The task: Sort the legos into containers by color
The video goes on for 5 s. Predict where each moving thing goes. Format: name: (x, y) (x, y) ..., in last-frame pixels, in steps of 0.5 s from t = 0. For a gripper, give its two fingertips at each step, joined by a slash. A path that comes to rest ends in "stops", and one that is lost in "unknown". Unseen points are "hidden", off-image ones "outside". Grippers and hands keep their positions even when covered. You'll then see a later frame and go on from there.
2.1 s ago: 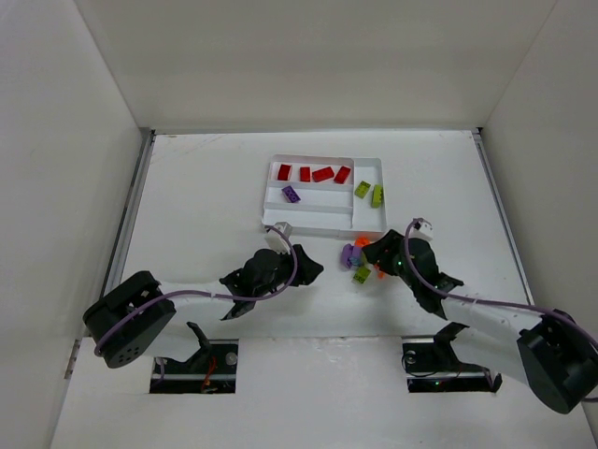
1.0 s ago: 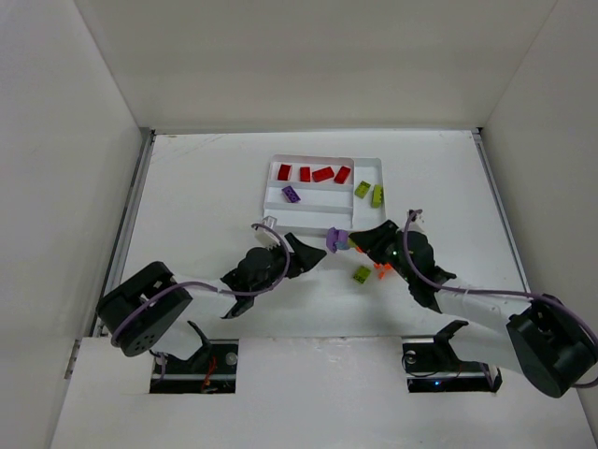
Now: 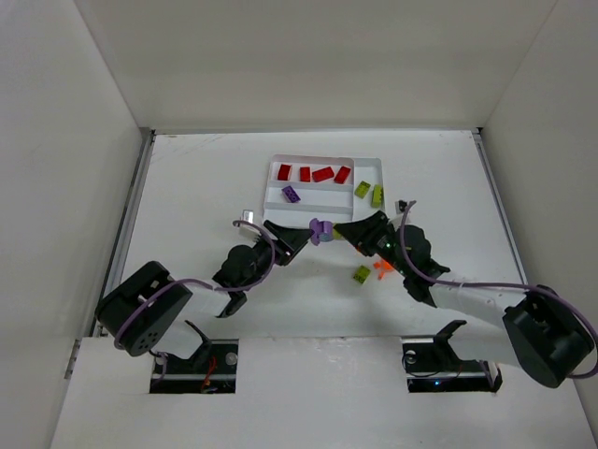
flat purple lego brick: (315, 232) (306, 234) (296, 231) (285, 230) (292, 234) (301, 243) (306, 252) (308, 257) (305, 254) (294, 242) (286, 242)
rounded lilac lego brick with blue print: (325, 231) (317, 233) (307, 230) (296, 229) (303, 234) (313, 244) (316, 253) (318, 260) (321, 262) (328, 239) hidden
small square green lego brick: (336, 232) (328, 234) (327, 230) (339, 223) (355, 219) (369, 223) hidden hidden (369, 222) hidden hidden
robot's left gripper: (305, 238)/(312, 230) (306, 234)/(310, 229) (298, 232)/(300, 228) (281, 228)/(283, 224) (292, 236)/(294, 232) (301, 241)/(303, 237) (304, 253)/(305, 246) (310, 261)/(312, 253) (311, 262)/(312, 254) (286, 236)/(286, 228) (285, 241)/(287, 235)
robot's right gripper: (336, 226)/(339, 230) (326, 228)/(329, 233) (323, 228)/(325, 232) (334, 220)/(336, 224) (357, 203)/(365, 208) (364, 207)/(382, 214) (327, 245)/(348, 234) (314, 273)/(330, 256) (314, 269)/(321, 262) (332, 244)/(340, 238) (317, 195)/(327, 196)

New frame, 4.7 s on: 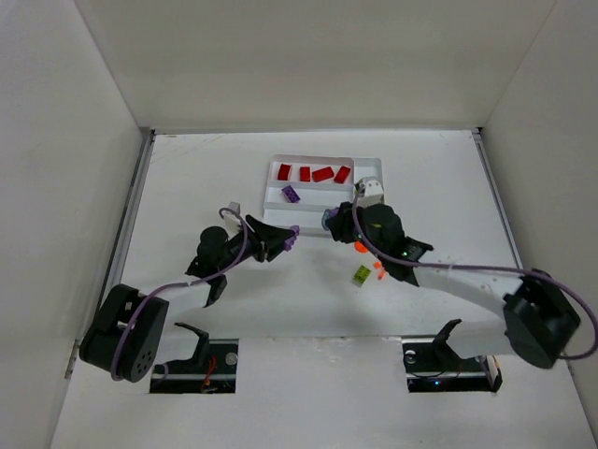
flat purple lego brick: (291, 238) (282, 247) (281, 248) (286, 237) (309, 212) (326, 202) (331, 199) (335, 198) stops
rounded lilac lego brick with blue print: (331, 219) hidden hidden (307, 194) (307, 194) hidden hidden hidden (307, 194) stops
robot's left gripper: (292, 239)/(293, 232) (282, 247)/(284, 241) (281, 249)/(284, 243) (282, 241)/(286, 235) (308, 212)/(316, 207) (327, 201)/(335, 198) (327, 198)/(337, 194) (323, 191)/(331, 189) (312, 250)/(318, 250) (293, 242)/(302, 242) (293, 242)/(302, 241)
robot's right gripper: (327, 219)/(337, 217) (309, 183)/(319, 185) (309, 188)/(318, 192) (319, 196)/(333, 201) (365, 210)/(370, 211) (374, 209)/(380, 212) (371, 211)/(380, 215) (368, 219)/(371, 219) (353, 259)/(375, 263) (356, 274)/(368, 277) (358, 234)/(368, 236)

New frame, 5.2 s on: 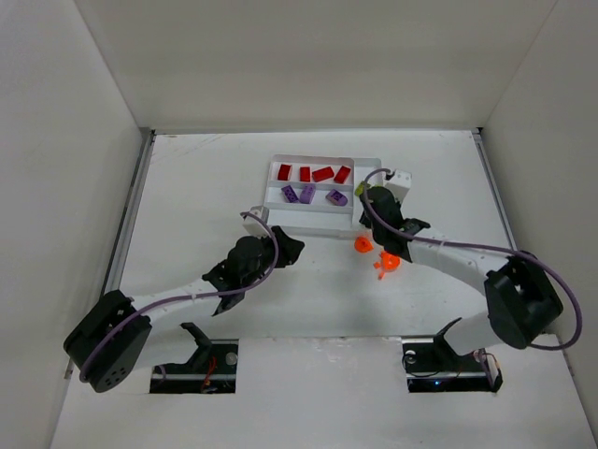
round orange lego piece: (363, 244) hidden hidden hidden hidden hidden hidden (333, 256) (303, 218) (295, 217) (293, 216)
robot's left gripper: (293, 243)/(302, 242) (293, 244)/(303, 243) (305, 253)/(314, 254) (303, 248)/(312, 249) (301, 247)/(310, 247) (292, 241)/(302, 240) (293, 242)/(302, 242) (291, 242)/(300, 241) (261, 230)/(270, 228) (264, 235)/(273, 232) (297, 252)/(306, 252)
robot's right gripper: (368, 209)/(377, 212) (368, 204)/(383, 209) (351, 246)/(371, 247) (351, 243)/(369, 244) (338, 253)/(343, 252) (334, 254)/(343, 254) (336, 255)/(340, 255) (335, 247)/(339, 247) (303, 213)/(307, 213) (293, 212)/(307, 212) (386, 249)/(401, 258)

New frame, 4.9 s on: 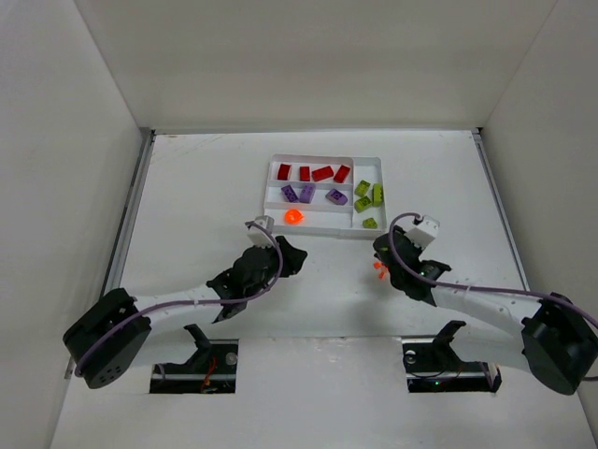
round orange lego piece: (391, 261) hidden hidden hidden hidden (367, 256) (350, 240) (332, 224) (327, 220) (336, 221) (336, 221)
robot's left gripper: (295, 251)/(305, 251) (294, 243)/(303, 242) (286, 237)/(295, 236) (285, 236)/(294, 235) (285, 237)/(294, 236) (285, 238)/(294, 237) (285, 238)/(294, 237) (284, 238)/(293, 237) (284, 239)/(293, 237) (294, 250)/(303, 250) (294, 248)/(304, 247)
robot's right gripper: (383, 243)/(396, 250) (386, 256)/(400, 266) (383, 256)/(393, 266) (374, 253)/(379, 257) (362, 252)/(374, 259) (372, 248)/(382, 254) (373, 248)/(373, 248) (353, 223)/(353, 223) (321, 211)/(331, 215) (381, 237)/(385, 240) (387, 242)/(391, 245)

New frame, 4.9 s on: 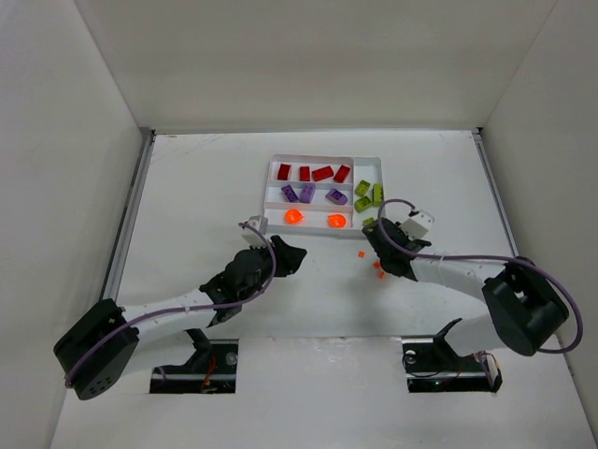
tiny orange lego piece: hidden hidden (386, 244) hidden hidden hidden hidden hidden hidden (306, 219) (306, 219)
robot's left gripper: (295, 249)/(304, 249) (295, 246)/(304, 246) (362, 259)/(372, 264) (378, 250)/(389, 257) (378, 243)/(389, 249) (385, 241)/(390, 243) (354, 228)/(359, 229) (306, 211)/(312, 212) (302, 214)/(316, 215) (288, 221)/(304, 222) (281, 226)/(296, 227)
robot's right gripper: (387, 245)/(392, 248) (384, 237)/(388, 240) (428, 208)/(428, 209) (428, 229)/(434, 235) (426, 223)/(433, 232) (427, 223)/(435, 233) (426, 223)/(434, 233) (418, 228)/(427, 237) (409, 237)/(410, 238) (384, 263)/(396, 269) (375, 271)/(383, 274)

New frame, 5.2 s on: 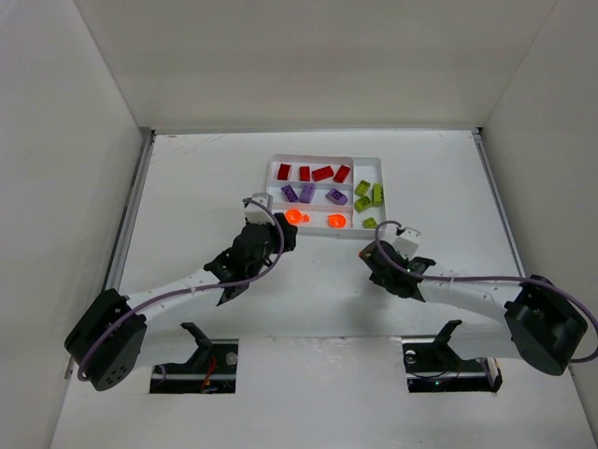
tiny orange lego piece: (362, 254) hidden (362, 254) (362, 254) hidden hidden hidden hidden hidden hidden (320, 223)
robot's left gripper: (280, 226)/(295, 226) (279, 225)/(293, 225) (280, 226)/(291, 226) (322, 246)/(332, 249) (351, 257)/(365, 263) (356, 255)/(368, 260) (358, 252)/(366, 255) (350, 254)/(355, 256) (317, 214)/(322, 214) (307, 209)/(318, 209) (288, 229)/(300, 229)
robot's right gripper: (377, 272)/(381, 274) (357, 240)/(358, 241) (314, 211)/(323, 214) (369, 217)/(373, 219) (397, 234)/(404, 238) (397, 230)/(404, 234) (397, 232)/(404, 236) (396, 233)/(403, 237) (395, 235)/(402, 239) (392, 238)/(398, 241) (373, 252)/(386, 256)

